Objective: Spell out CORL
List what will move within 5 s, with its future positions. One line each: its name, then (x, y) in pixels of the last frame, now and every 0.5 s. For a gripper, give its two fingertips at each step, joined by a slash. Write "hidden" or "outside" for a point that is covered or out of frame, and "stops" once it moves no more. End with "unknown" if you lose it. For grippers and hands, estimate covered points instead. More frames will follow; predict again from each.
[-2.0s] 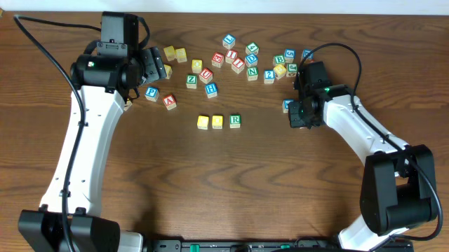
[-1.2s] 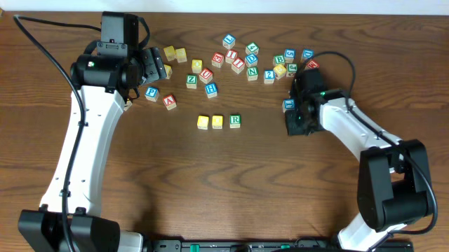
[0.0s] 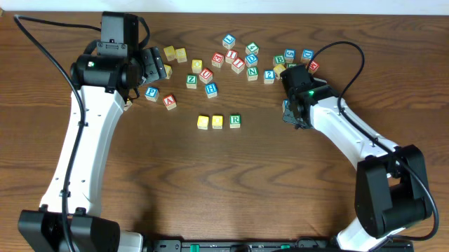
blue L block: hidden hidden hidden hidden hidden hidden (291, 124) (263, 122) (250, 120) stops
robot's right gripper: (305, 117)/(305, 117) (309, 117)/(309, 117) (308, 116)/(308, 116) (299, 137)/(299, 137) (302, 112)/(302, 112) (319, 118)/(319, 118) (299, 124)/(299, 124) (270, 121)/(270, 121) (257, 119)/(257, 119) (260, 107)/(260, 107) (256, 114)/(256, 114)

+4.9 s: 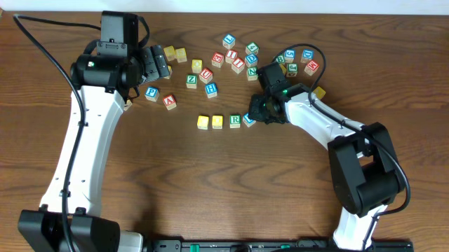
yellow C block: (203, 122) (203, 122) (203, 122) (203, 122) (205, 122) (214, 122) stops
robot's left gripper: (120, 70)/(157, 62) (127, 86)/(160, 79) (165, 101)/(167, 101) (187, 116)/(188, 116) (201, 123)/(201, 123) (206, 121)/(207, 121) (208, 121)/(209, 121) (161, 85)/(171, 85) (108, 71)/(147, 68) stops
robot's right gripper: (257, 114)/(257, 114) (253, 118)/(253, 118) (253, 119)/(253, 119) (249, 120)/(249, 120) (249, 120)/(249, 120) (250, 119)/(250, 119) (254, 117)/(254, 117) (282, 92)/(284, 92) (323, 107)/(363, 112) (336, 109)/(378, 115) (317, 138)/(355, 134)

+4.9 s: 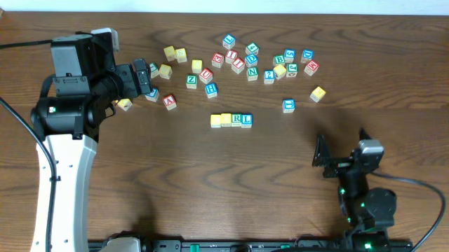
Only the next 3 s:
robot's left gripper: (108, 71)/(147, 68) (108, 72)/(147, 68) (108, 72)/(147, 68) (109, 83)/(148, 79) (99, 130)/(138, 127) (102, 145)/(141, 141) (100, 147)/(138, 142)
robot's right gripper: (319, 132)/(357, 129) (316, 145)/(353, 142) stops

